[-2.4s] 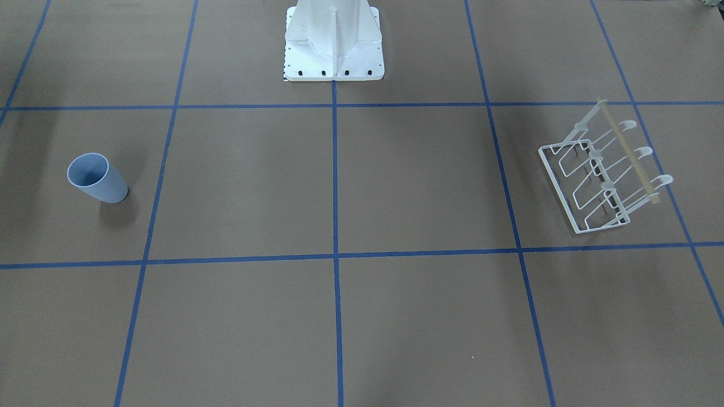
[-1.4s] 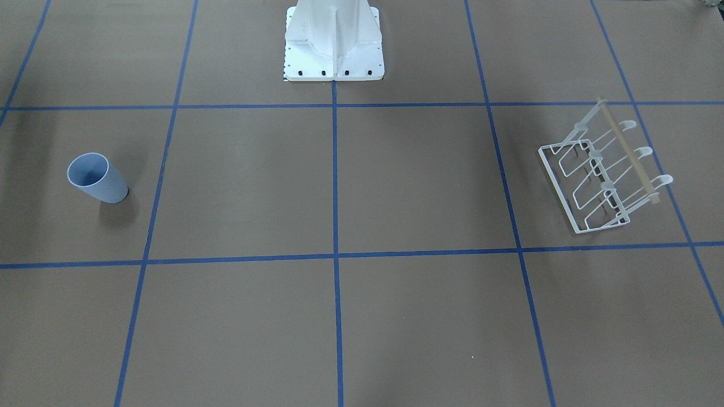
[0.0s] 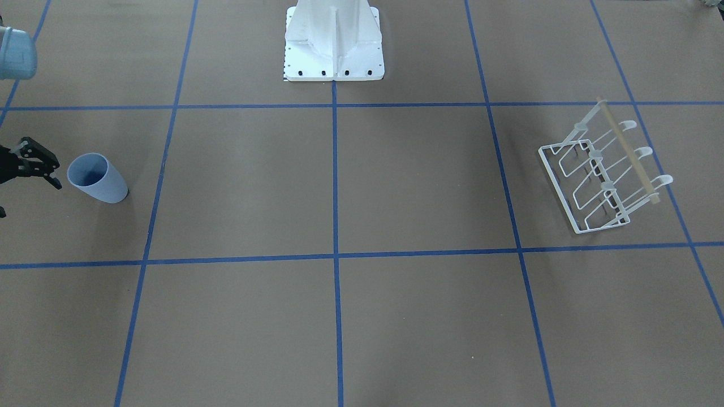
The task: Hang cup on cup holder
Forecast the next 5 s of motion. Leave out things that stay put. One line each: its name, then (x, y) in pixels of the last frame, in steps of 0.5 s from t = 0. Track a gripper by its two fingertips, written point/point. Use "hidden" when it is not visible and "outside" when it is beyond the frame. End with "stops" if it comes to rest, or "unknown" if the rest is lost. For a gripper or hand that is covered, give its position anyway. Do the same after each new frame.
light blue cup: (98, 179) (99, 179) (100, 179) (101, 179) (120, 182) (141, 185) (168, 170) (203, 116) (247, 65) (283, 25) hidden
robot's left gripper: outside outside outside outside outside outside outside/(696, 142) (605, 143)/(571, 104) (517, 100)/(492, 54) (428, 41)/outside (405, 23)/outside
robot's right gripper: (57, 188)/(5, 215) (78, 179)/(34, 204) (88, 177)/(53, 197) (81, 186)/(78, 188) (82, 192)/(80, 193) (101, 202)/(99, 203) (142, 184)/(140, 186) (178, 131)/(177, 133) (220, 85)/(220, 88) (271, 34)/(271, 37) outside

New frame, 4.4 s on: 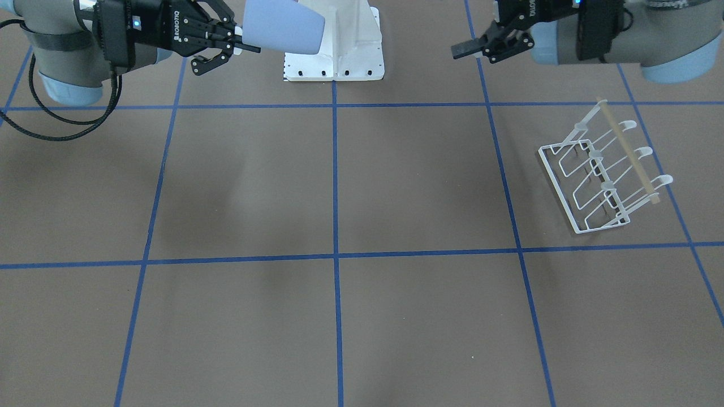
light blue cup: (283, 25) hidden hidden hidden hidden (345, 2) (350, 1) (352, 1) (354, 2) (358, 4) (362, 6)
robot's left gripper: (446, 52)/outside (406, 24)/outside (396, 21)/outside (386, 14)/outside (382, 11)/outside (381, 13)/outside (379, 15)/outside (376, 11)/outside (380, 12)/outside (383, 14)/outside (384, 16)/outside
robot's right gripper: (265, 44)/(265, 46) outside outside outside/(308, 1) (319, 7)/(319, 10) (329, 14)/(329, 17) (338, 13)/(338, 16) (340, 12)/(340, 15) outside/(330, 35) (290, 4)/(289, 63) (221, 71)/(211, 120)

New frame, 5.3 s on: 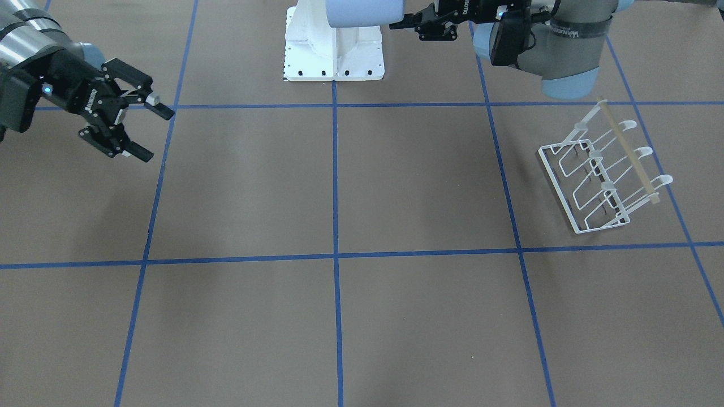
light blue cup: (364, 7) (376, 27) (388, 47) (438, 58) (500, 72) (558, 98) (587, 126) (613, 154) (619, 167) (622, 178) (623, 187)
robot's left gripper: (387, 23)/outside (397, 49)/(389, 16) (413, 59)/(392, 29) (469, 50)/(438, 26) (538, 70)/(503, 54) (593, 93)/(555, 82) (623, 118)/(584, 110) (649, 149)/(609, 142) (654, 168)/(615, 160) (657, 176)/(618, 168) (657, 182)/(619, 176)
robot's right gripper: (176, 117)/(158, 156) (59, 181)/(28, 205) outside outside outside outside stops

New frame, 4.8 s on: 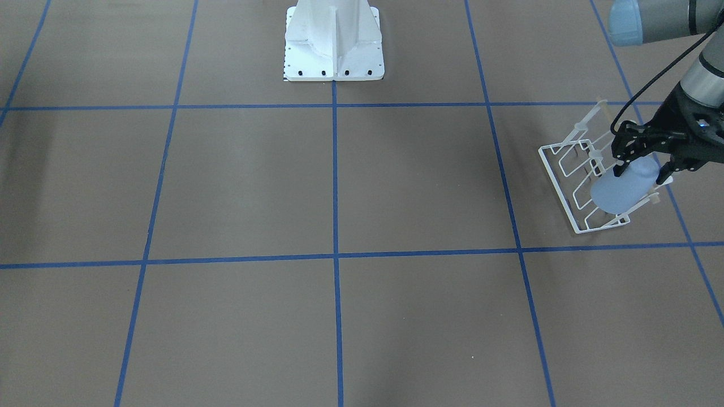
light blue cup: (624, 185) (619, 191) (613, 197) (606, 200) (599, 200) (591, 201) stops
robot's left gripper: (657, 181)/(619, 174) (647, 179)/(611, 172) (642, 190)/(609, 183) (636, 201)/(604, 194) (636, 203)/(599, 195) (643, 195)/(595, 185) (723, 180)/(665, 167) outside outside outside outside

